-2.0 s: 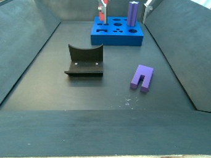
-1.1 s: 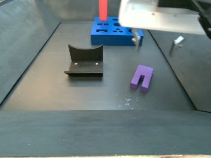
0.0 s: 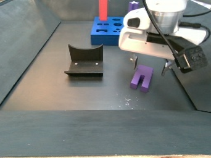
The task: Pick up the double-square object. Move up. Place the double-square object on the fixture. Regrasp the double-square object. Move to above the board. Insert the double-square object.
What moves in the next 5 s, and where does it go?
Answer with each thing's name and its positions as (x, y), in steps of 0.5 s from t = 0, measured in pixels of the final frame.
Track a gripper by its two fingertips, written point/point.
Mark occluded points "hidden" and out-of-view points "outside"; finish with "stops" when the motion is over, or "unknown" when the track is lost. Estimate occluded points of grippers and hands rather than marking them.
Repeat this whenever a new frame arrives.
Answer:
purple double-square object: (142, 78) (145, 79) (145, 80) (145, 79) (144, 76) (148, 64) (150, 54) (155, 36) (146, 32) (136, 28) (123, 25)
gripper: (136, 69)/(160, 75) (136, 71)/(160, 77) (142, 73)/(153, 76) (141, 73)/(151, 75) (141, 69)/(152, 71) (143, 58)/(156, 60) (146, 46)/(158, 49) (150, 30)/(164, 32) (143, 23)/(157, 25) (126, 23)/(139, 23) (112, 23)/(125, 23)

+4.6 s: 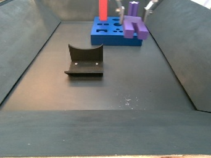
purple double-square object: (135, 27) (120, 25) (106, 23) (95, 22) (86, 21) (86, 34) (85, 48) (85, 57) stops
gripper: (123, 23)/(136, 23) (109, 23)/(122, 24) (97, 18)/(110, 19) (87, 15)/(100, 16) (78, 14)/(91, 14) (80, 29)/(92, 29) (80, 49)/(90, 49) (79, 51)/(90, 51) (71, 43)/(95, 43) (67, 24)/(94, 25) (68, 5)/(96, 4)

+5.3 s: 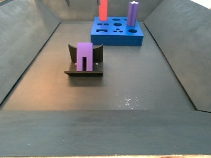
purple double-square object: (85, 57) (85, 57) (85, 57) (85, 57) (85, 57) (85, 57) (85, 57) (85, 57) (81, 51) (76, 42) (62, 25)
gripper: (70, 4)/(97, 3) (69, 7)/(97, 4) (69, 7)/(97, 4) (69, 6)/(98, 4) (69, 4)/(99, 3) (71, 13)/(100, 10) (74, 34)/(100, 32) (75, 49)/(99, 47) (81, 53)/(92, 52) (69, 36)/(81, 36) (55, 11)/(70, 12)

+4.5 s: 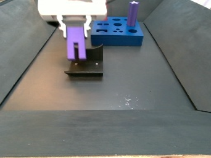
purple double-square object: (76, 42) (62, 25) (48, 7) hidden hidden hidden hidden (107, 1) (104, 3) (104, 10) (104, 15)
gripper: (69, 36)/(81, 36) (55, 11)/(70, 12) outside outside outside outside outside outside outside (100, 7)/(107, 7) (100, 10)/(107, 10)

